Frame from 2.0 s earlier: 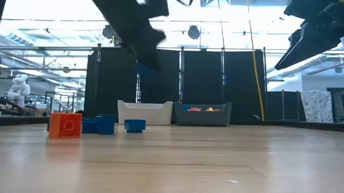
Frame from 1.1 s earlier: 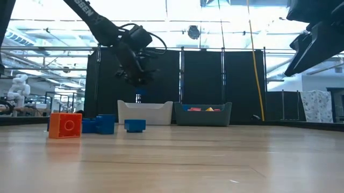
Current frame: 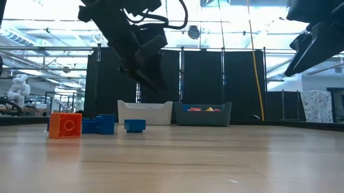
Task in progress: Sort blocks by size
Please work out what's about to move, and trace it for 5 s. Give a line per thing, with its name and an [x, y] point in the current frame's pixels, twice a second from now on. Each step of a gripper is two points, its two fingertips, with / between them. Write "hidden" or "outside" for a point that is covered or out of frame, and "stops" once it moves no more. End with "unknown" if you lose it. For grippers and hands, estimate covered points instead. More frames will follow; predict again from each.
blue block: [135, 126] [134, 126] [133, 126] [133, 126] [137, 123] [150, 106] [144, 88] hidden hidden hidden hidden
robot's left gripper: [160, 87]/[168, 85] [150, 91]/[158, 89] [137, 104]/[151, 105] [131, 126]/[146, 133] [135, 130]/[142, 132] [160, 100]/[167, 102] [141, 91]/[147, 93] [139, 94]/[148, 99] [131, 97]/[117, 101] [128, 91]/[105, 96] [117, 113]/[91, 122]

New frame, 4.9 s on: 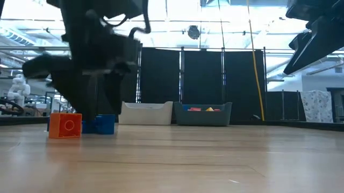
blue block: [105, 124] [118, 124] [154, 115] [149, 89] [138, 92] hidden hidden hidden hidden hidden hidden
orange block: [65, 125] [65, 125] [65, 125] [65, 125] [65, 125] [65, 125] [65, 125] [65, 125] [65, 125] [83, 119] [102, 112]
robot's left gripper: [121, 108]/[95, 116] [124, 116]/[112, 119] [154, 108]/[152, 111] [147, 80]/[151, 81] [133, 93]/[137, 96] [137, 92]/[142, 95] [114, 86]/[110, 82] [88, 78]/[104, 64] [70, 104]/[86, 98] [67, 132]/[79, 134] [107, 113]/[114, 112]

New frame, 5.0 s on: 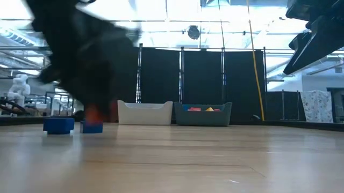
orange block: [102, 112] [154, 90] [152, 97] [147, 105] [142, 109] stops
blue block: [91, 126] [91, 126] [91, 126] [91, 126] [91, 126] [91, 126] [91, 126] [92, 126] [114, 111] [142, 92] [156, 82]
blue block: [59, 125] [59, 125] [59, 125] [59, 125] [59, 125] [56, 125] [51, 125] stops
robot's left gripper: [107, 113]/[114, 112] [152, 89]/[156, 91] [154, 94]/[157, 94] [149, 97]/[158, 98] [146, 93]/[146, 95] [113, 103]/[95, 107] [104, 111]/[77, 118] [107, 121]/[83, 128] [107, 125]/[96, 127] [151, 89]/[152, 93] [148, 83]/[151, 85]

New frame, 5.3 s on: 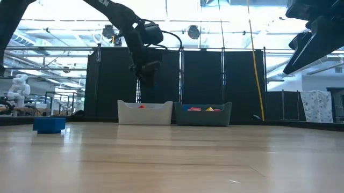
blue block: [49, 125] [49, 125] [49, 125] [49, 125] [50, 125] [49, 125] [51, 125] [74, 122] [134, 90] [145, 83] hidden
robot's left gripper: [149, 85]/[153, 86] [148, 85]/[153, 87] [126, 88]/[122, 89] [81, 89]/[68, 94] [62, 105]/[45, 111] [59, 123]/[42, 130] [64, 125]/[55, 128] [74, 124]/[68, 127] [139, 87]/[139, 90] [144, 72]/[147, 73] [142, 89]/[146, 91]
robot's right gripper: [294, 68]/[286, 72] [294, 68]/[286, 72] [294, 68]/[286, 72] [294, 68]/[286, 72] [294, 68]/[286, 72] [294, 68]/[286, 72] [288, 58]/[278, 63] [279, 38]/[271, 49] [271, 21]/[266, 38] [273, 22]/[266, 38] [271, 20]/[267, 38]

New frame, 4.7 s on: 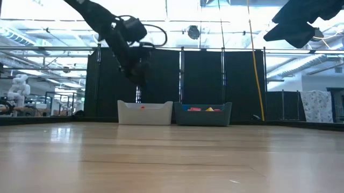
robot's left gripper: [143, 84]/[146, 84] [144, 88]/[150, 89] [149, 8]/[151, 1] outside outside [87, 21]/[76, 8] [94, 42]/[90, 34] [95, 51]/[93, 44] [96, 56]/[94, 50] [95, 51]/[90, 44] [91, 46]/[85, 39]
robot's right gripper: [273, 23]/[266, 38] [267, 23]/[264, 40] outside outside outside outside/[306, 14] [295, 28]/[283, 37] [275, 42]/[269, 47] [270, 47]/[265, 52] [271, 50]/[264, 55] [269, 51]/[263, 56]

